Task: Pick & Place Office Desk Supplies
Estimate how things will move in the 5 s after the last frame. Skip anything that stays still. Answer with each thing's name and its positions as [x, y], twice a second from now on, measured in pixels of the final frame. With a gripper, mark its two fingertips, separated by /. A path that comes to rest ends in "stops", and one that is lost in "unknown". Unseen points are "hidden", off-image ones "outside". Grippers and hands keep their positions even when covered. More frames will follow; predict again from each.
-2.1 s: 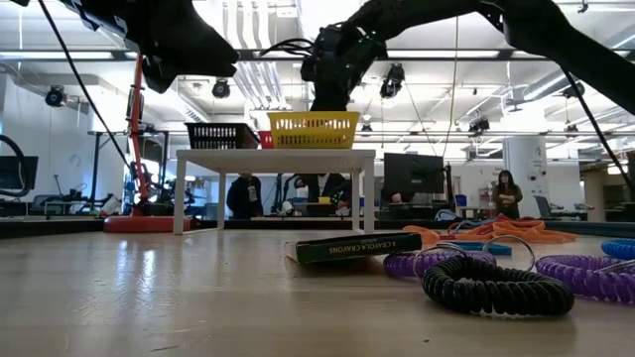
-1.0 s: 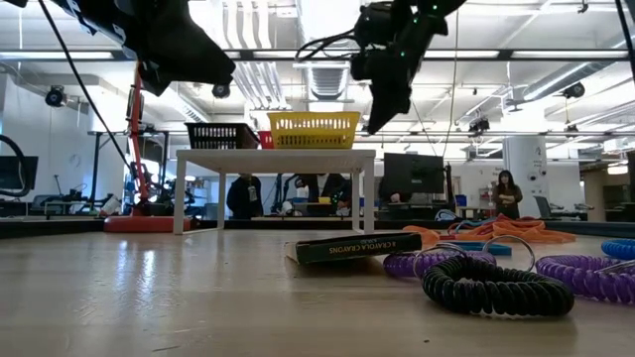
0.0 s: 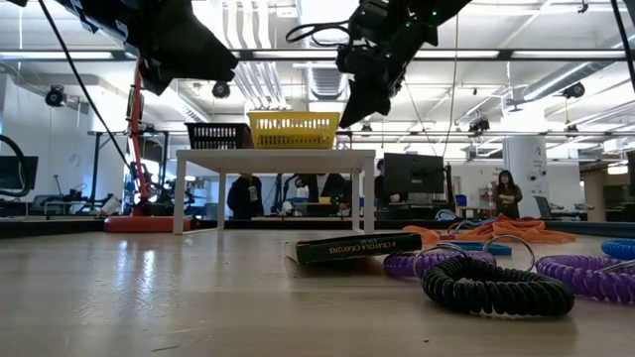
orange rubber band: [422, 236] [422, 236] [422, 236] [425, 237] [377, 161] hidden hidden hidden hidden hidden hidden
robot's left gripper: [234, 76]/[237, 65] [234, 76]/[237, 65] [236, 74]/[239, 65] [238, 70]/[242, 61] [241, 75]/[244, 66] [237, 88]/[240, 78] [236, 79]/[237, 69] [240, 75]/[243, 64] [240, 66]/[242, 54] [237, 63]/[237, 51] [238, 44]/[237, 26]
robot's right gripper: [341, 127]/[341, 127] [390, 132]/[390, 132] [429, 198]/[430, 201] [419, 243]/[419, 241] [375, 164]/[374, 165] [278, 43]/[278, 43] [280, 117]/[281, 117] [296, 113]/[300, 114] [362, 62]/[362, 65] [473, 88]/[469, 93] [545, 169]/[521, 184]

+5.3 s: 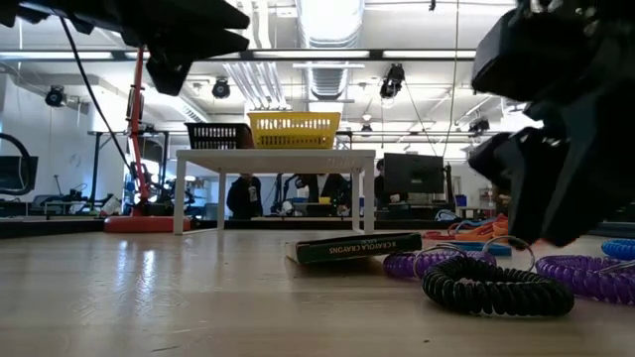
purple coil keychain: [440, 264] [432, 258] [429, 249] [416, 182] [386, 129] [346, 87] [319, 63] [300, 69] [277, 75] hidden hidden
robot's left gripper: [249, 43]/[248, 23] [281, 40]/[282, 18] [284, 43]/[286, 22] [287, 54]/[289, 36] [318, 71]/[324, 58] [333, 71]/[325, 49] [322, 67]/[309, 45] [314, 59]/[313, 57] [264, 30]/[265, 30] [226, 96]/[228, 96] [230, 138]/[232, 137]
robot's right gripper: [552, 241]/[520, 245] [521, 250]/[502, 252] [514, 252]/[489, 256] [480, 193]/[479, 193] [416, 95]/[416, 95] [364, 65]/[364, 65] [333, 30]/[333, 30] [358, 66]/[357, 64] [354, 82]/[355, 85] stops

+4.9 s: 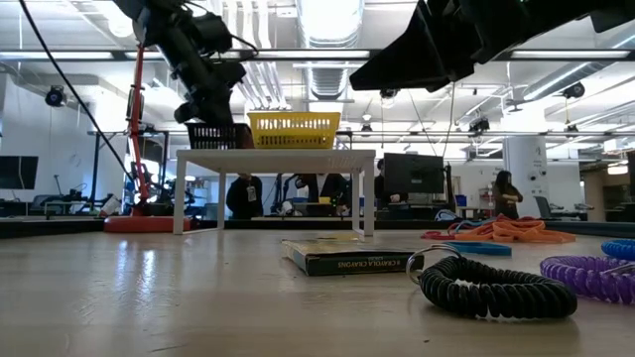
Crayola crayon box: [351, 256] [351, 256] [351, 256] [351, 256] [351, 256] [351, 256] [353, 254] [347, 224] [347, 152] [346, 110] [343, 100]
robot's left gripper: [231, 136]/[233, 135] [223, 138]/[232, 133] [229, 102]/[237, 95] [278, 47]/[278, 33] [255, 100]/[252, 82] [245, 110]/[243, 87] [242, 99]/[240, 75] [241, 105]/[239, 83] [279, 93]/[280, 70] [334, 113]/[346, 86] [349, 96]/[350, 93]
robot's right gripper: [352, 84]/[352, 86] [352, 84]/[352, 86] [373, 89]/[374, 90] [479, 146]/[479, 147] [451, 172]/[451, 181] [361, 191]/[362, 206] [341, 225]/[337, 240] [346, 190]/[346, 190] [366, 97]/[366, 97] [366, 68]/[366, 68] [368, 62]/[368, 63]

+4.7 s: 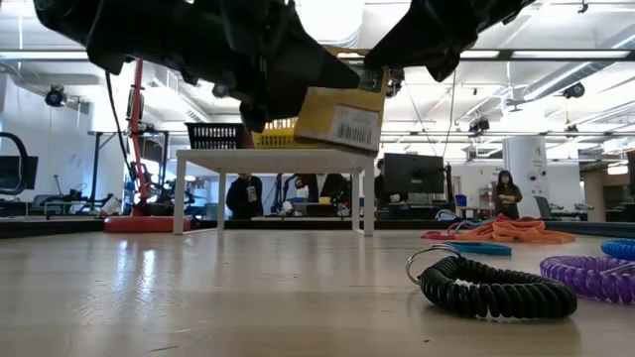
Crayola crayon box: [343, 102] [339, 102] [315, 91] [289, 22] [278, 60] [278, 89] [285, 101] hidden hidden hidden hidden
robot's left gripper: [346, 105]/[357, 83] [348, 97]/[349, 95] [314, 97]/[315, 94] [294, 14]/[296, 13] [278, 57]/[281, 57] [277, 88]/[280, 89] [272, 94]/[282, 95] [286, 93]/[293, 92] [282, 91]/[287, 89] [246, 109]/[245, 104] [243, 113]/[246, 104]
robot's right gripper: [366, 66]/[366, 66] [368, 58]/[368, 65] [426, 98]/[426, 108] [448, 140]/[448, 148] [442, 135]/[441, 142] [439, 131]/[439, 139] [439, 130]/[438, 138] [438, 130]/[438, 138] [482, 127]/[482, 132] [456, 207]/[453, 210] [471, 255]/[468, 253]

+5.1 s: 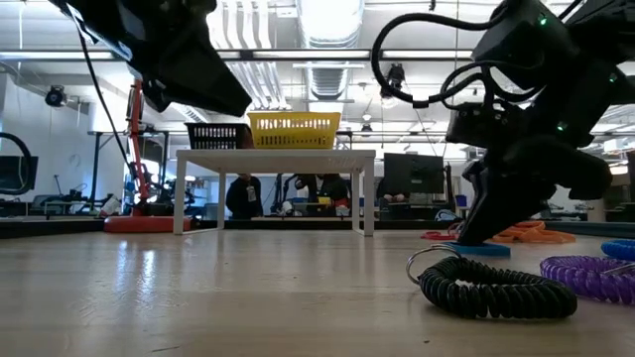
blue coil keychain: [629, 249] [629, 249] [629, 249] [629, 249] [629, 249] [629, 249] [629, 249] [629, 249] [629, 249] [608, 242] [401, 164]
robot's left gripper: [245, 112]/[250, 104] [249, 72]/[254, 68] [201, 113]/[207, 111] [192, 113]/[198, 110] [196, 116]/[201, 111] [201, 115]/[204, 109] [257, 119]/[256, 113] [330, 139]/[327, 136] [336, 147]/[335, 145] [319, 167]/[317, 165] [324, 125]/[324, 114]
robot's right gripper: [463, 251]/[463, 251] [356, 71]/[356, 71] [309, 87]/[309, 87] [308, 139]/[308, 139] [314, 98]/[318, 101] [387, 86]/[388, 90] [491, 138]/[491, 147] [587, 197]/[582, 205] outside/[630, 234] [606, 250]/[605, 250] [396, 156]/[397, 156]

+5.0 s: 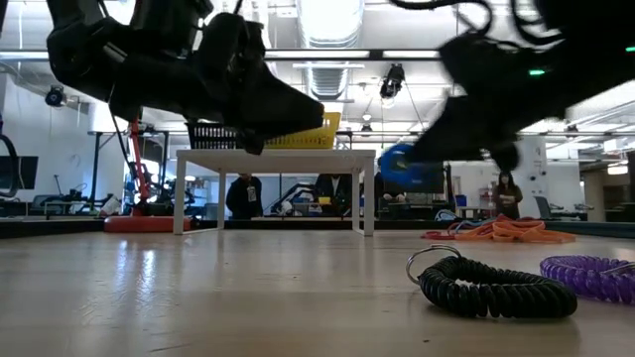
blue coil keychain: [408, 166] [327, 142] [295, 128] [229, 85] [227, 94] hidden hidden hidden hidden hidden hidden
robot's left gripper: [323, 124]/[323, 113] [327, 158]/[333, 147] [306, 170]/[307, 169] [217, 88]/[217, 87] [222, 114]/[223, 114] [218, 148]/[224, 146] [233, 99]/[241, 94] [280, 31]/[276, 20] [284, 25]/[274, 7] [268, 57]/[255, 41] [269, 56]/[256, 40]
robot's right gripper: [404, 158]/[405, 159] [328, 127]/[329, 128] [314, 128]/[317, 129] [306, 121]/[321, 129] [304, 123]/[317, 132] [312, 117]/[323, 125] [327, 106]/[337, 113] [481, 160]/[483, 166] outside outside outside

